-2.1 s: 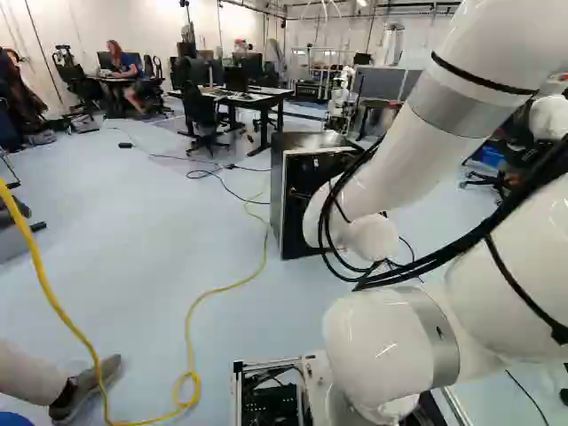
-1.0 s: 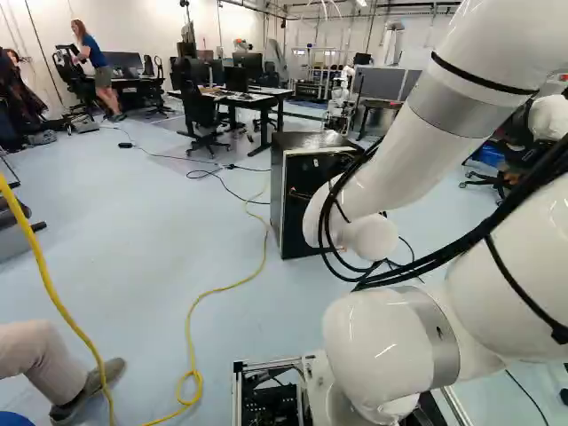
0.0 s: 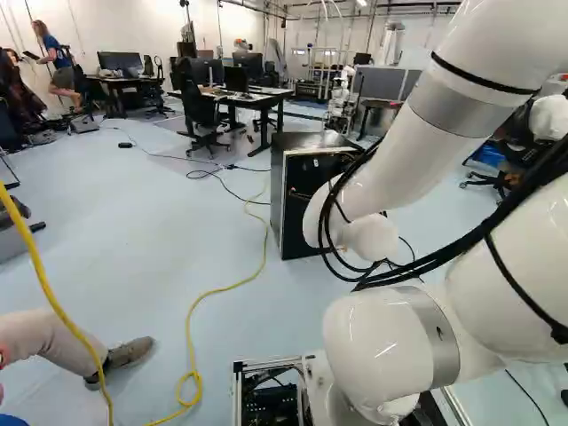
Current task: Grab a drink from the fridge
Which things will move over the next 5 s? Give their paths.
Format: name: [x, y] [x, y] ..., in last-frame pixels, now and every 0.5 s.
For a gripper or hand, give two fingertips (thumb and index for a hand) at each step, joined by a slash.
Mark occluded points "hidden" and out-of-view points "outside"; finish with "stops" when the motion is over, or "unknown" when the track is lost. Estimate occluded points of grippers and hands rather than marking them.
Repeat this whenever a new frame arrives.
black mini fridge door: [319, 205] [320, 208] [322, 212] [324, 216] [326, 220] [328, 222] [330, 223] [337, 226] [343, 228] stops

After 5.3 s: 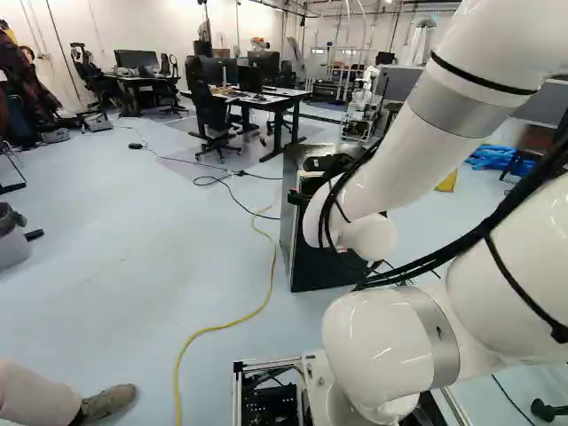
human hand: outside outside outside outside outside outside outside outside [2, 417]/[15, 424] [1, 411]/[28, 420] [2, 413]/[35, 420]
robot's right gripper: [294, 191]/[332, 190] [293, 188]/[332, 188] [289, 180]/[327, 183] [285, 178]/[323, 183] [285, 178]/[322, 184] [289, 180]/[326, 187] [293, 186]/[329, 194] [295, 192]/[331, 200] stops

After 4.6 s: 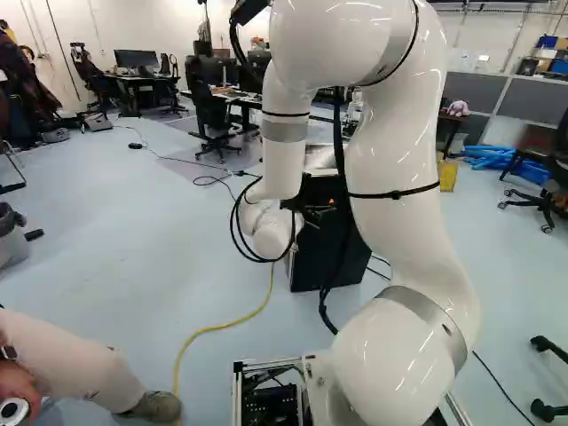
black mini fridge door: [338, 231] [338, 231] [338, 231] [338, 231] [338, 231] [338, 231] [338, 231] [338, 231] [340, 234] [343, 240] [345, 243]
robot's right gripper: [297, 193]/[331, 202] [297, 191]/[330, 202] [292, 188]/[324, 200] [290, 184]/[320, 196] [292, 181]/[321, 195] [296, 180]/[324, 195] [301, 181]/[328, 196] [304, 182]/[331, 198] [307, 184]/[334, 201] [311, 189]/[339, 206] [317, 195]/[346, 213]

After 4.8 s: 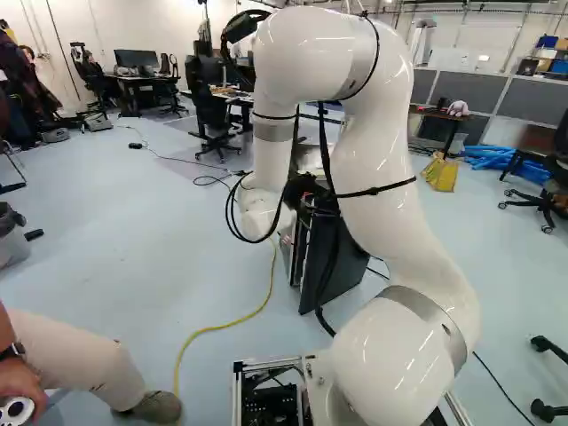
black mini fridge door: [344, 242] [347, 245] [349, 248] [355, 252] [362, 255] [372, 259] [386, 261] [400, 263] [414, 264] [424, 262] [428, 261]
robot's right gripper: [314, 192]/[343, 210] [320, 199]/[350, 218] [329, 206]/[361, 225] [343, 211]/[377, 232] [359, 217]/[395, 241] [379, 224]/[414, 252] [402, 231]/[434, 264] [426, 235]/[452, 272] [450, 239]/[468, 278] [474, 241]/[483, 281] [497, 244]/[498, 283]

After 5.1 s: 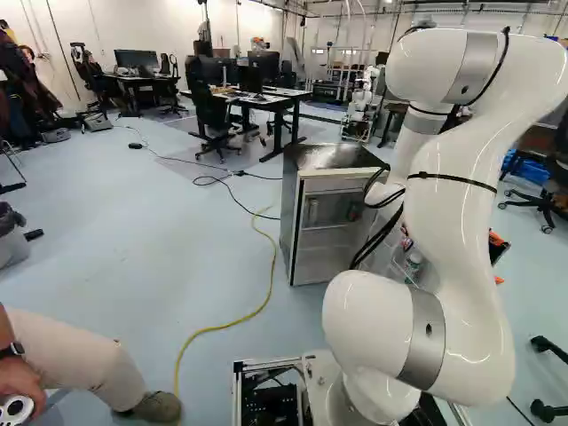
human hand: [1, 406]/[35, 417] [1, 413]/[35, 417] [3, 417]/[36, 417] [2, 417]/[35, 417] [2, 417]/[35, 417] [1, 413]/[35, 417] [1, 405]/[35, 418] stops
robot's right gripper: [499, 245]/[500, 284] [500, 245]/[501, 284] [493, 243]/[495, 282] [480, 238]/[485, 276] [472, 236]/[478, 274] [464, 232]/[469, 269] [466, 226]/[468, 261] [476, 221]/[473, 255] [476, 223]/[477, 258] [467, 220]/[482, 256] [449, 212]/[478, 245]

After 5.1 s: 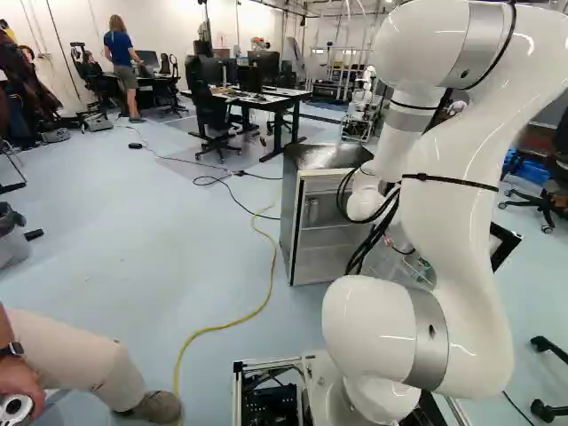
robot's right gripper: [445, 211]/[475, 243] [421, 205]/[459, 232] [393, 202]/[434, 222] [368, 196]/[408, 210] [344, 196]/[382, 204] [331, 201]/[366, 205] [325, 206]/[358, 209] [320, 213]/[352, 216] [320, 216]/[351, 219] [327, 216]/[360, 221] [339, 216]/[373, 223]

